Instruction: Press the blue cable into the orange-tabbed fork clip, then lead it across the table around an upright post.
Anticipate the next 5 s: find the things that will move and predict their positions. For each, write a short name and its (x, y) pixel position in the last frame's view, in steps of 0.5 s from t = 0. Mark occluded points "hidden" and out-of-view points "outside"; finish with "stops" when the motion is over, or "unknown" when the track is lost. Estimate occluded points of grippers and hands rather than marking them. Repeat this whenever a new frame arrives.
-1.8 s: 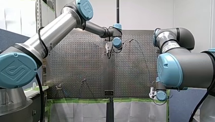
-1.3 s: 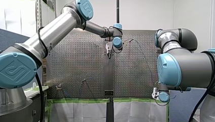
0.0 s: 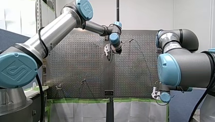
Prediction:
robot's left gripper: (119, 51) (117, 52) (116, 50) (121, 43) (127, 37) (128, 35) (126, 36) (126, 36) (124, 36) (124, 36) (123, 34)

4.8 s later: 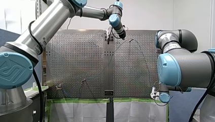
robot's left gripper: (124, 36) (121, 30) (118, 22) (115, 15) (111, 9) (112, 15) (111, 22) (108, 34) (105, 43) (102, 52) (100, 59)

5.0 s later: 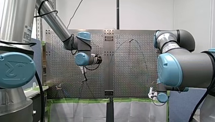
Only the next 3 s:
robot's left gripper: (100, 59) (94, 64) (89, 70) stops

